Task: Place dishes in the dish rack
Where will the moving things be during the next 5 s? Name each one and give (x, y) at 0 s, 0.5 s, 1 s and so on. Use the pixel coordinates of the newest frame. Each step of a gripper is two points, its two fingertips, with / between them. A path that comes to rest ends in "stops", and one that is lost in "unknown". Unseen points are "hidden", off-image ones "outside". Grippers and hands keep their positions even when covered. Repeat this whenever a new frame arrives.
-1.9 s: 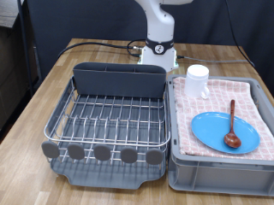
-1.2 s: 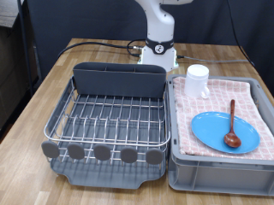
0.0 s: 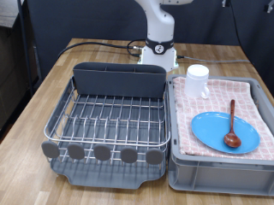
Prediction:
wooden spoon: (232, 126) (232, 126) (232, 126) (232, 126) (232, 126) (232, 126) (232, 126) (232, 126) (231, 124) (230, 118) (226, 97)
gripper: (228, 8)/(261, 13) (227, 41)/(260, 47) (223, 63)/(255, 66) (229, 78)/(261, 84) (231, 94)/(262, 102) (225, 108)/(255, 114) (217, 115)/(247, 122) (216, 117)/(242, 123) (224, 119)/(232, 121) (229, 114)/(233, 115) (230, 93)/(234, 94)

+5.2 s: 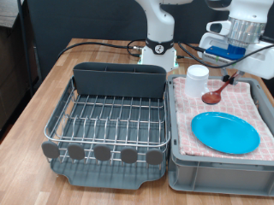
wooden spoon: (222, 88) (205, 79) (183, 63) (176, 55) (165, 45) (160, 44) (156, 45) (147, 54) (138, 62) (132, 67) (132, 67)
gripper: (226, 83)/(229, 84) (215, 76)/(218, 77) (193, 62)/(195, 63) (184, 54)/(185, 55) (171, 45)/(171, 47) (162, 41)/(162, 42) (161, 44)/(161, 45) (155, 51)/(155, 52) (142, 61)/(142, 62) (132, 63)/(131, 65) (131, 52)/(130, 61)

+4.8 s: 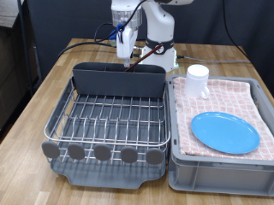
gripper: (130, 58)/(128, 65) (141, 47)/(146, 55) (165, 39)/(183, 49) (180, 38)/(204, 46) (190, 37)/(217, 45) (203, 50)/(232, 59) (199, 79)/(227, 85) (198, 87)/(224, 92) (198, 98)/(223, 102) (196, 108)/(221, 112) (196, 114)/(220, 118)

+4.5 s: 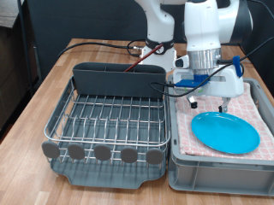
blue plate: (226, 133) (226, 133) (226, 133) (227, 133) (230, 135) (233, 136) (234, 136) (229, 130) (221, 123) (216, 103) (212, 88)
gripper: (196, 108)/(221, 112) (196, 114)/(220, 118) (196, 118)/(221, 121) (198, 119)/(216, 121) (206, 120)/(209, 120) (207, 120)/(208, 120) (206, 119)/(207, 119) (205, 107)/(206, 107) (201, 96)/(201, 96) (199, 79)/(200, 79) (197, 53)/(197, 54)

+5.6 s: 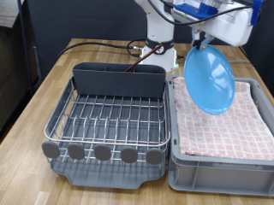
blue plate: (209, 79) (163, 56) (145, 56) (118, 58) (90, 60) (87, 59) (83, 72) (80, 78) (79, 84) (80, 92) (82, 99)
gripper: (196, 48)/(196, 48) (157, 23)/(157, 23) (137, 22)/(137, 23) (107, 24)/(107, 25) (79, 29)/(80, 30) (79, 27)/(79, 28) (76, 40)/(77, 41) (73, 48)/(73, 48) (72, 55)/(72, 56) (71, 65)/(72, 65) (73, 72)/(74, 73)

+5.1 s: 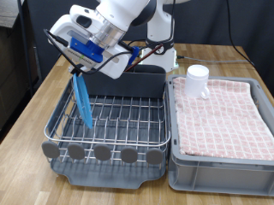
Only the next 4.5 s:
blue plate: (83, 100) (84, 103) (83, 107) (82, 109) stops
gripper: (73, 74)/(74, 74) (75, 78)/(76, 78) (70, 76)/(80, 81) (65, 74)/(92, 85) (66, 61)/(98, 68) (67, 44)/(100, 49) (74, 41)/(107, 45) (113, 42)/(146, 42) (150, 45)/(182, 44) (166, 47)/(195, 44)

